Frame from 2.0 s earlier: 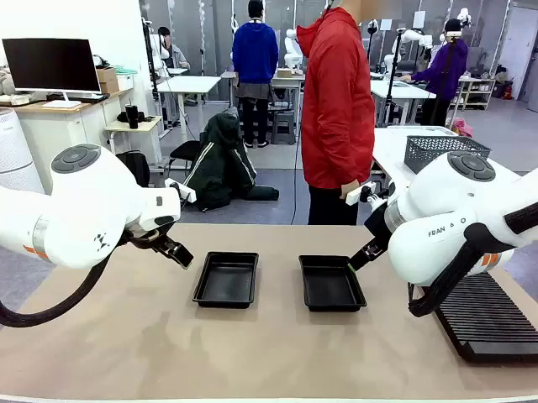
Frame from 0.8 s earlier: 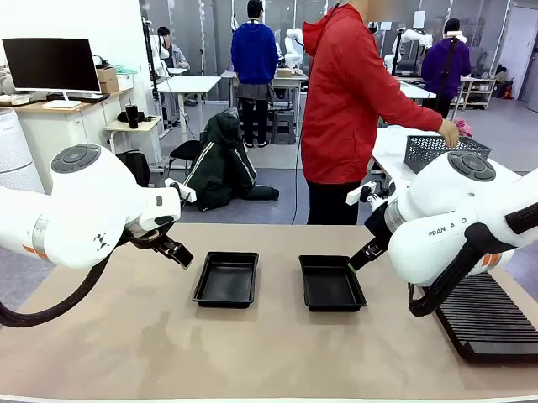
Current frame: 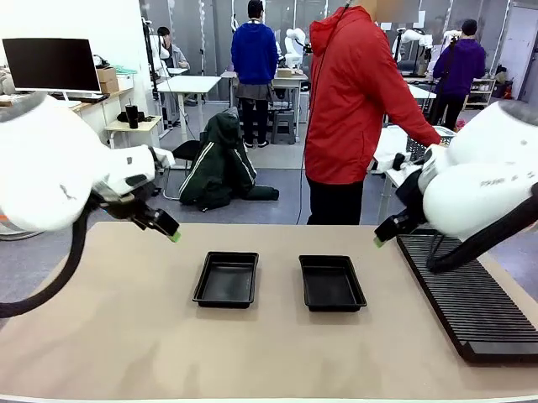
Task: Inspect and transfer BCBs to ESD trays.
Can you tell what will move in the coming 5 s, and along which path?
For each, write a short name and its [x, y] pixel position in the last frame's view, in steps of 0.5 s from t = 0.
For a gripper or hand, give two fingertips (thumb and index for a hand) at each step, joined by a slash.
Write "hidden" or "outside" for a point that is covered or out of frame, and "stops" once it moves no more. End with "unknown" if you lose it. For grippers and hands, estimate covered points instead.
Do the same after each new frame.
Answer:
green circuit board: hidden hidden [454, 113] [423, 107] stops
hand on the left: [450, 154]/[456, 160] [451, 152]/[457, 157] [460, 111]/[467, 107] [425, 104]/[427, 110] [423, 101]/[427, 104] [414, 107]/[418, 107] [406, 116]/[408, 121] [420, 109]/[424, 114] [434, 102]/[440, 107] [432, 103]/[437, 108] [429, 103]/[433, 107]
hand on the right: outside outside outside outside [418, 109]/[426, 104] [416, 110]/[431, 98] [415, 110]/[434, 94] [417, 109]/[433, 96] [419, 107]/[432, 97] [419, 107]/[429, 97] [418, 109]/[429, 103]
robot's left gripper: [175, 239]/[147, 227] [134, 195]/[106, 196] [82, 151]/[53, 166] [66, 130]/[40, 154] stops
robot's right gripper: [407, 229]/[379, 241] [450, 186]/[421, 186] [507, 159]/[483, 137] outside/[518, 130] outside/[516, 130] outside/[521, 114] outside/[526, 97] outside outside stops

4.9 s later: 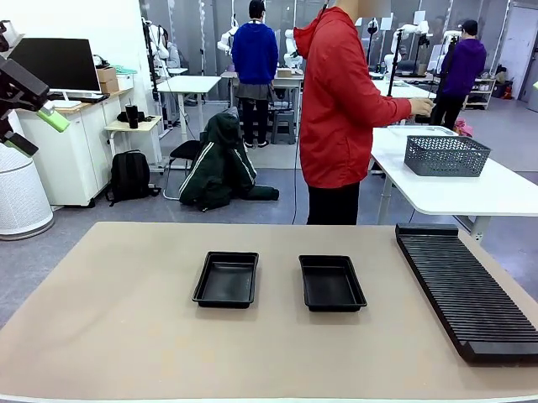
green circuit board: [423, 109] [424, 109] [423, 111] [423, 112] [423, 114] [425, 110] [426, 105] [428, 103] [423, 107] [396, 123] [381, 138]
hand on the left: [430, 102]/[435, 106] [425, 104]/[425, 113] [424, 106]/[425, 114] [423, 109]/[425, 116] [422, 111]/[425, 118] [425, 107]/[427, 108] [427, 102]/[430, 99] [425, 107]/[429, 108] [420, 109]/[423, 112] [394, 123]/[399, 131] [367, 140]/[367, 157]
hand on the right: [419, 109]/[430, 103] [416, 107]/[425, 103] [415, 107]/[422, 103] [413, 106]/[419, 103] [412, 106]/[416, 102] [403, 107]/[408, 105] [395, 107]/[400, 107] [396, 107]/[401, 107] [397, 108]/[403, 109] [392, 116]/[398, 119] [386, 126]/[392, 130]
robot's left gripper: [66, 130]/[39, 153] [60, 109]/[27, 135] [55, 99]/[19, 128] [51, 88]/[13, 117] [45, 79]/[7, 108] [29, 58]/outside stops

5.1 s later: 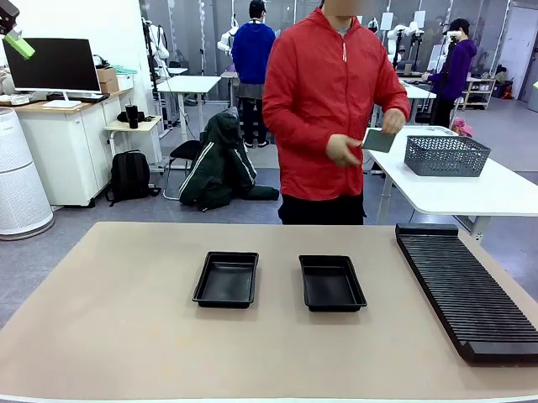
green circuit board: [378, 140] [439, 144] [446, 188] [454, 232] [460, 268] stops
hand on the left: [361, 144]/[361, 163] [312, 186]/[311, 193] [305, 191]/[305, 198] [298, 197]/[299, 202] [292, 201]/[293, 206] [287, 203]/[288, 208] [282, 206]/[283, 211] [281, 213]/[279, 218] [294, 218]/[290, 222] [314, 211]/[309, 217] [357, 186]/[353, 192]
hand on the right: [385, 128]/[390, 133] [442, 128]/[450, 133] [449, 173]/[455, 178] [457, 218]/[461, 223] [463, 248]/[467, 253] [467, 217]/[477, 226] [452, 193]/[465, 202] [377, 187]/[381, 192] [367, 170]/[369, 176] outside outside
robot's right gripper: outside/[536, 92] outside/[536, 92] outside/[536, 92] outside/[536, 92] outside/[536, 92] outside/[536, 92] outside/[536, 92] outside/[536, 92] outside/[530, 94] outside/[515, 121] [527, 157]/[510, 167]

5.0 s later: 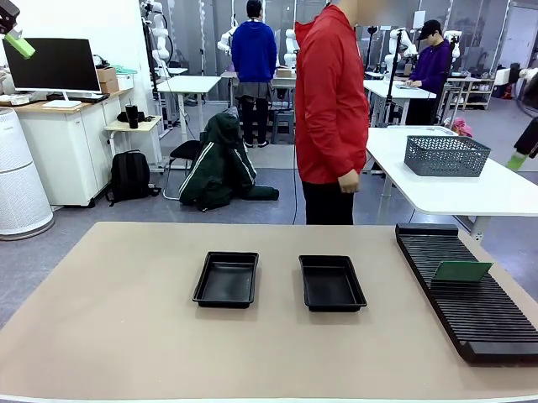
green circuit board: hidden hidden hidden hidden hidden [446, 149] [435, 121] [427, 109] stops
hand on the left: [357, 186]/[353, 192] [377, 172]/[373, 179] [423, 148]/[421, 155] [444, 147]/[446, 154] [447, 151]/[451, 157] [452, 144]/[458, 146] [443, 113]/[447, 118] [432, 101]/[436, 105] [425, 104]/[428, 108] [418, 108]/[420, 113] [413, 112]/[414, 118]
robot's right gripper: [527, 157]/[510, 167] [496, 180]/[497, 201] [478, 203]/[490, 227] [473, 227]/[487, 251] [469, 242]/[484, 267] [466, 249]/[479, 276] [464, 257]/[474, 280] [464, 263]/[471, 279] [465, 267]/[469, 275] [466, 268]/[467, 268] [466, 266]/[466, 266]

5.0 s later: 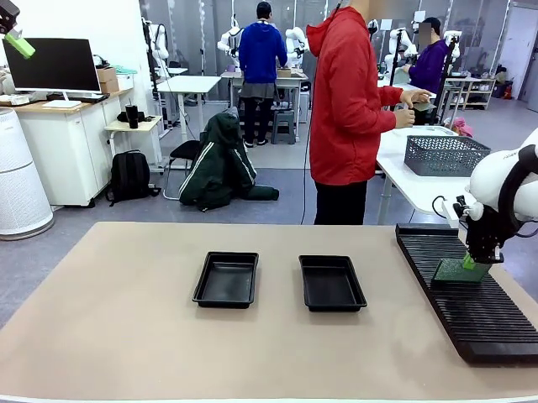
green circuit board: [461, 270] [471, 255] [497, 204] [513, 157] [521, 124] [521, 125] [484, 135] [447, 145] [404, 170] [361, 208] [325, 231]
hand on the left: [413, 112]/[414, 118] [411, 112]/[412, 117] [417, 107]/[419, 112] [425, 106]/[428, 111] [430, 108]/[432, 113] [430, 108]/[432, 113] [431, 108]/[433, 113] [431, 108]/[434, 113] [429, 109]/[432, 114] outside outside
hand on the right: [412, 107]/[431, 94] [412, 106]/[431, 95] [414, 105]/[428, 100] [415, 103]/[424, 100] [416, 106]/[422, 103] [416, 106]/[422, 103] [416, 106]/[422, 103] [416, 106]/[423, 103] outside outside outside
robot's right gripper: [466, 266]/[466, 266] [475, 251]/[475, 251] [501, 200]/[501, 200] [521, 149]/[521, 149] [532, 116]/[532, 117] [533, 117]/[533, 118] [531, 118]/[531, 118] [462, 132]/[462, 133] [408, 161]/[407, 161] [369, 203]/[369, 203] [325, 227]/[325, 227]

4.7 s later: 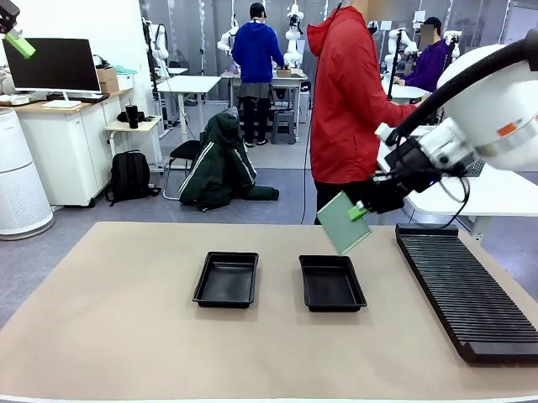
green circuit board: [344, 223] [312, 235] [280, 247] [248, 259] [232, 264] [225, 270] [224, 278] [224, 278] [224, 280] stops
hand on the left: outside outside outside outside [423, 101]/[430, 104] outside outside [369, 174]/[366, 180] [361, 190]/[356, 197] [354, 189]/[350, 196] [356, 183]/[352, 191]
robot's right gripper: [351, 217]/[351, 217] [312, 229]/[311, 229] [280, 243]/[280, 243] [256, 255]/[255, 255] [237, 259]/[237, 259] [229, 266]/[228, 265] [230, 273]/[230, 273] [231, 274]/[231, 273] [233, 276]/[229, 271] [238, 279]/[227, 270] [245, 276]/[228, 265]

